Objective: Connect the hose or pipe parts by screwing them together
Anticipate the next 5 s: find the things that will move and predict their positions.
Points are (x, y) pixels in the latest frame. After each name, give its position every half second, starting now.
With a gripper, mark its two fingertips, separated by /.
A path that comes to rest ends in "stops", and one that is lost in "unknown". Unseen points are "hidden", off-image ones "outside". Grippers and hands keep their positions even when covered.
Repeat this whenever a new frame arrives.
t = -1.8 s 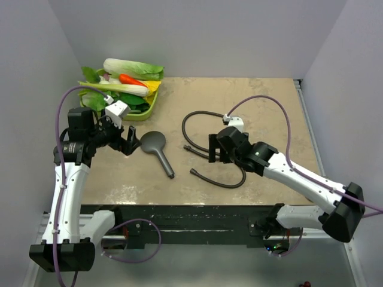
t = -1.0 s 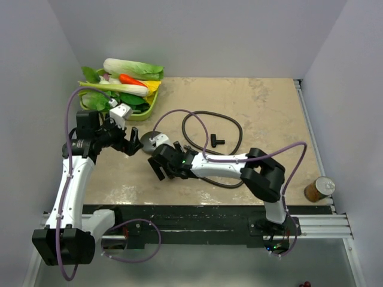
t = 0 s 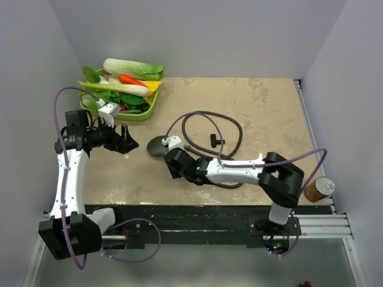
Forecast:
grey shower head: (164, 154) (168, 158) (167, 161) (159, 163) (151, 164) (152, 173) (166, 188) (165, 172) (165, 156) (164, 147) (162, 152)
dark flexible hose: (215, 149) (215, 149) (216, 149) (220, 149) (223, 149) stops
robot's left gripper: (122, 138)/(138, 145) (122, 131)/(138, 146) (126, 136)/(138, 156) (130, 142)/(140, 163) (131, 144)/(141, 165) (133, 147)/(142, 168) (133, 143)/(142, 164) (136, 141)/(147, 163) (146, 143)/(158, 162) (149, 144)/(160, 163) (153, 143)/(160, 156)
robot's right gripper: (172, 168)/(179, 165) (175, 162)/(182, 159) (170, 162)/(178, 161) (182, 175)/(187, 179) (157, 168)/(160, 172) (156, 165)/(160, 166) (174, 153)/(179, 155) (180, 127)/(184, 131) (180, 132)/(183, 136) (170, 145)/(174, 149) (172, 151)/(174, 155)

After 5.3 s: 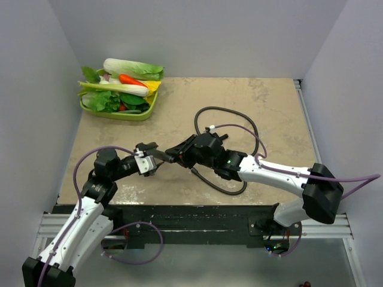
grey shower head: (156, 153) (156, 156) (155, 158) (154, 159) (150, 163) (150, 172) (148, 170) (147, 167) (147, 164) (157, 161) (159, 159)
robot's left gripper: (158, 146)/(164, 161) (159, 150)/(162, 160) (155, 149)/(160, 161) (155, 149)/(158, 158) (153, 155)/(156, 162) (154, 166)/(154, 173) (154, 164)/(154, 170) (153, 162)/(153, 168) (151, 153)/(153, 165) (148, 149)/(153, 165) (146, 147)/(153, 162)
robot's right gripper: (167, 152)/(170, 156) (165, 155)/(167, 159) (162, 157)/(165, 161) (167, 159)/(169, 163) (203, 135)/(217, 145) (188, 151)/(202, 156) (159, 179)/(170, 182) (150, 187)/(157, 191) (157, 184)/(160, 186) (172, 178)/(174, 180) (174, 175)/(175, 178)

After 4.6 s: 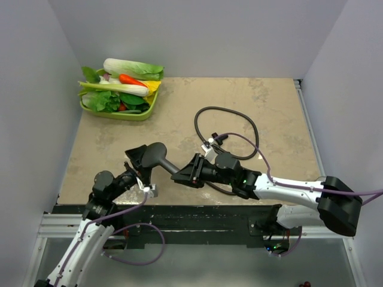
grey shower head: (160, 160) (159, 159) (158, 159) (158, 164) (159, 168) (159, 171) (159, 172) (160, 170) (161, 170) (162, 168) (163, 166)
robot's left gripper: (146, 146)/(152, 162) (147, 146)/(153, 161) (148, 144)/(153, 153) (147, 144)/(151, 154) (146, 148)/(149, 156) (151, 150)/(155, 157) (153, 150)/(156, 158) (153, 151)/(156, 157) (153, 150)/(156, 157) (152, 149)/(155, 155) (154, 150)/(158, 162)
robot's right gripper: (172, 178)/(174, 180) (173, 175)/(174, 178) (170, 178)/(170, 182) (166, 180)/(169, 185) (187, 155)/(195, 158) (168, 174)/(174, 173) (155, 192)/(161, 189) (167, 179)/(177, 171) (169, 196)/(176, 191) (165, 191)/(166, 191) (167, 186)/(169, 184)

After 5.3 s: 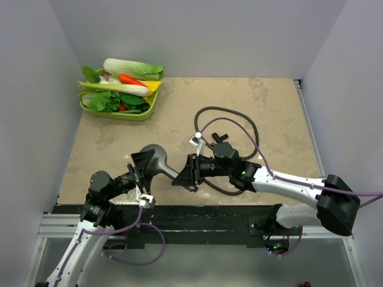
grey shower head: (163, 165) (163, 167) (162, 166) (164, 166) (163, 165) (159, 161) (156, 156) (157, 157) (157, 158) stops
robot's left gripper: (154, 151)/(158, 163) (154, 150)/(158, 159) (154, 149)/(156, 153) (152, 152)/(154, 157) (151, 155)/(153, 160) (136, 146)/(139, 150) (142, 147)/(144, 151) (143, 147)/(145, 151) (144, 148)/(146, 153) stops
robot's right gripper: (172, 183)/(175, 182) (174, 185)/(176, 185) (170, 188)/(172, 188) (185, 164)/(196, 162) (204, 173)/(220, 172) (199, 173)/(213, 169) (190, 177)/(202, 170) (192, 174)/(201, 169) (198, 176)/(199, 176) (199, 178)/(201, 177) (196, 185)/(198, 183)

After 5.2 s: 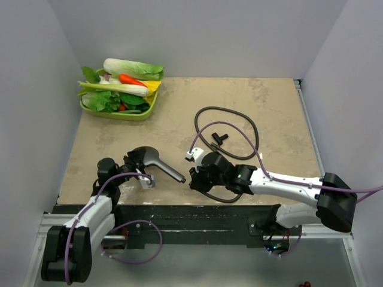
grey shower head: (156, 161) (156, 161) (155, 161) (155, 160) (154, 160) (154, 159) (153, 158) (151, 157) (149, 156) (149, 158) (152, 161)
robot's left gripper: (144, 149)/(145, 153) (144, 148)/(145, 153) (144, 148)/(145, 153) (144, 147)/(145, 151) (143, 147)/(144, 151) (142, 146)/(143, 150) (142, 146)/(143, 150) (142, 143)/(143, 147) (141, 140)/(142, 144) (139, 139)/(140, 143) (146, 144)/(147, 148)
robot's right gripper: (192, 186)/(194, 184) (188, 184)/(189, 182) (187, 184)/(189, 182) (187, 184)/(189, 181) (186, 183)/(188, 181) (185, 182)/(187, 180) (185, 181)/(187, 179) (181, 185)/(182, 183) (178, 185)/(179, 184) (173, 187)/(174, 187) (173, 158)/(177, 152)

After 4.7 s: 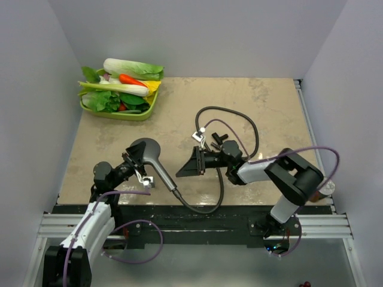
robot's left gripper: (144, 143)/(146, 146) (146, 146)/(147, 150) (140, 149)/(141, 153) (139, 148)/(140, 153) (140, 151)/(141, 155) (140, 151)/(141, 155) (140, 149)/(141, 154) stops
robot's right gripper: (176, 175)/(176, 175) (172, 159)/(184, 148) (181, 185)/(191, 172) (176, 192)/(183, 181) (173, 190)/(180, 180) (175, 190)/(179, 183) (175, 188)/(178, 184) (175, 185)/(178, 183) (171, 191)/(172, 191) (173, 183)/(176, 190) (166, 156)/(179, 141)

